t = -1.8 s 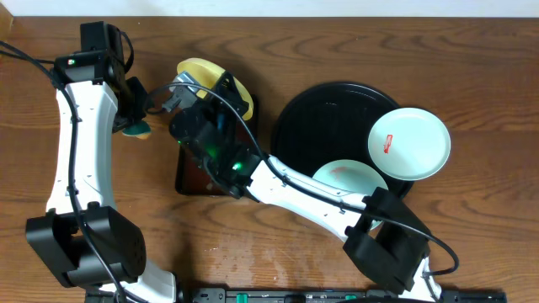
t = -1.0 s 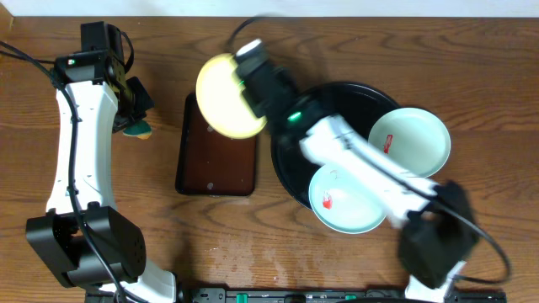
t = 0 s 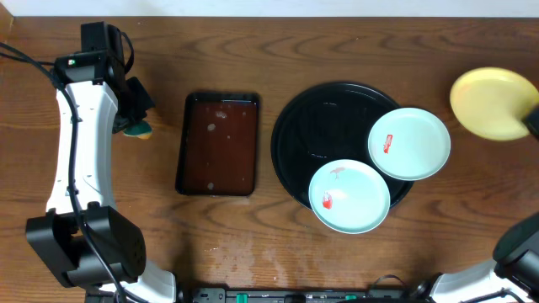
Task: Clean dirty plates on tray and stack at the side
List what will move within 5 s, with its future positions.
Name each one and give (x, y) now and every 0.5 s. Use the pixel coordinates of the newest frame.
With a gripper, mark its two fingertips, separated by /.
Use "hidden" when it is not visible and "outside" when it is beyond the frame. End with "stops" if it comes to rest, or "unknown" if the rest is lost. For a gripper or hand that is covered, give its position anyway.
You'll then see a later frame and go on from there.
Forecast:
yellow plate: (496, 104) (486, 132) (478, 154) stops
mint green plate: (349, 196) (349, 196) (349, 196) (349, 196) (349, 196) (349, 196) (349, 196) (349, 196) (349, 196) (349, 198) (345, 210)
robot's right gripper: (537, 129)/(537, 129) (511, 184)/(511, 184) (485, 176)/(494, 189) (463, 144)/(477, 155) (383, 154)/(397, 158) (366, 200)/(377, 202) (380, 204)/(380, 204) (380, 207)/(388, 209) (379, 211)/(392, 214) (382, 217)/(391, 219) (384, 219)/(385, 219)

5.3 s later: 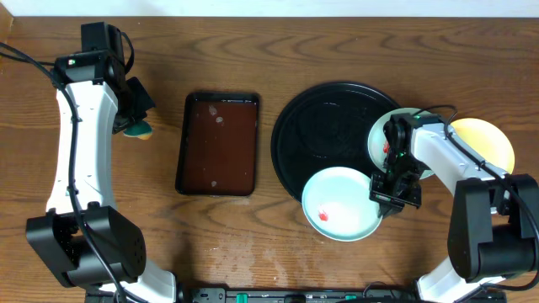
mint green plate: (342, 204) (331, 140) (324, 134) stops
green and yellow sponge: (137, 127) (137, 127) (161, 119) (192, 115) (207, 114) (214, 114) (217, 114) (217, 114) (217, 115) (217, 115) (249, 119)
robot's left gripper: (129, 119)/(132, 118) (129, 119)/(132, 118) (148, 110)/(151, 109) (188, 102)/(191, 102) (207, 102)/(210, 101) (213, 102)/(215, 102) (213, 102)/(215, 102) (213, 102)/(215, 102) (212, 104)/(215, 103) (212, 104)/(215, 103) (239, 90)/(242, 89)
robot's right gripper: (380, 215)/(380, 215) (367, 145)/(367, 145) (358, 133)/(358, 133) (349, 131)/(363, 132) (354, 107)/(367, 106) (350, 120)/(357, 120) (350, 123)/(357, 122) (352, 123)/(358, 122) (355, 129)/(356, 129) stops

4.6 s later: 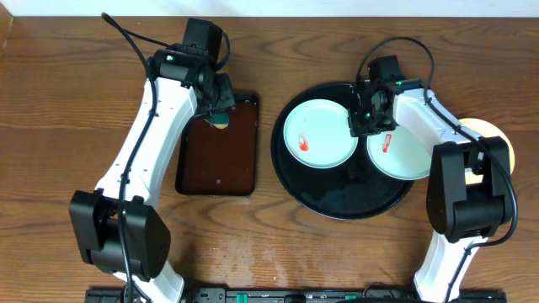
green and yellow sponge: (217, 115) (257, 120) (295, 125) (305, 125) (300, 133) (297, 141) (302, 147) (306, 145) (309, 130) (305, 113) (266, 112)
robot's left gripper: (213, 103)/(215, 103) (252, 87)/(255, 87) (293, 110)/(296, 110) (305, 113)/(307, 114) (294, 121)/(297, 121) (295, 131)/(298, 132) (300, 139)/(303, 139) (305, 136)/(308, 136) (308, 116)/(310, 117) (310, 91)/(313, 92) (277, 85)/(280, 85)

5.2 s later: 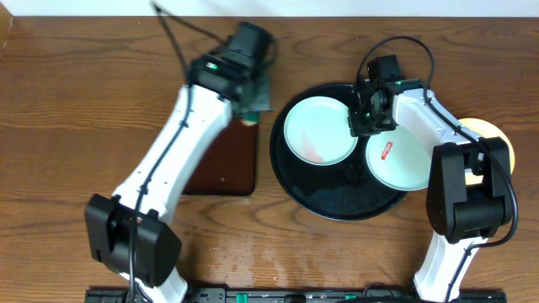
mint green plate: (321, 130) (325, 124) (329, 117) (330, 112) (315, 109) (281, 107) (254, 103) (227, 100) (212, 100) (232, 98) (266, 87)
green and yellow sponge: (250, 112) (220, 110) (190, 107) (184, 105) (184, 105) (179, 106) (169, 108) (159, 111) (152, 112) stops
robot's left gripper: (244, 98)/(247, 98) (216, 116)/(219, 115) (186, 111)/(189, 110) (183, 109)/(185, 108) (183, 109)/(185, 108) (183, 109)/(185, 108) (161, 114)/(163, 113) (152, 116)/(154, 115) stops
robot's right gripper: (356, 128)/(356, 128) (355, 119)/(355, 119) (364, 102)/(364, 102) (368, 103)/(368, 103) (356, 104)/(356, 104) (303, 104)/(303, 104) (263, 102)/(263, 102) (235, 79)/(235, 79) (216, 86)/(216, 86) (235, 88)/(235, 88) (294, 67)/(294, 67)

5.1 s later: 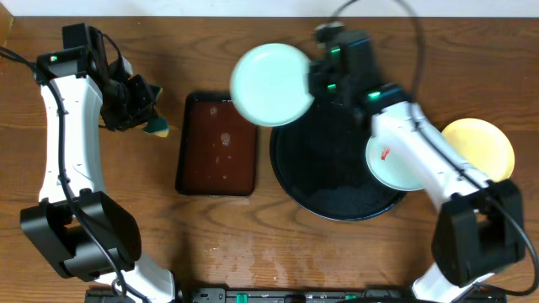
mint green plate: (273, 85) (415, 92) (479, 129) (474, 144) (479, 143) (482, 145) (481, 148) (480, 152) stops
mint green plate: (407, 154) (407, 154) (405, 155) (399, 157) (397, 157) (397, 157) (397, 157) (397, 157) (395, 156) (391, 150) (363, 134)
robot's right gripper: (318, 66)/(318, 66) (465, 97)/(465, 97) (519, 154)/(519, 154) (506, 170)/(506, 170) (513, 161)/(513, 161) (506, 165)/(517, 181) (452, 146)/(468, 159) (433, 152)/(440, 155) (432, 163)/(438, 166) (429, 162)/(429, 162) (397, 142)/(397, 142)

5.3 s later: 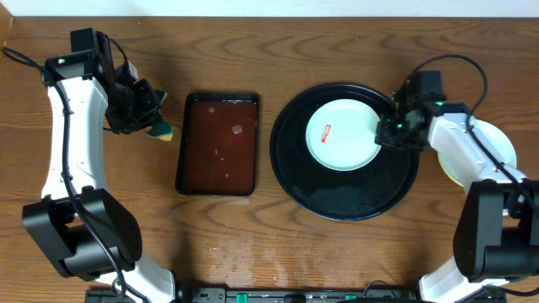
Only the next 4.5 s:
green and yellow sponge: (159, 118) (163, 117) (169, 119) (169, 119) (182, 110) (236, 101) (295, 112) (329, 133) (330, 139) (332, 144)
robot's left gripper: (156, 120)/(158, 119) (160, 119)/(162, 117) (166, 119)/(169, 118) (166, 119)/(169, 118) (168, 114)/(171, 112) (235, 91)/(238, 91) (299, 118)/(302, 119) (328, 130)/(331, 131) (328, 134)/(331, 135) (327, 136)/(330, 137)
robot's right gripper: (381, 138)/(381, 138) (377, 129)/(393, 133) (378, 130)/(386, 132) (377, 138)/(383, 139) (377, 140)/(377, 140) stops

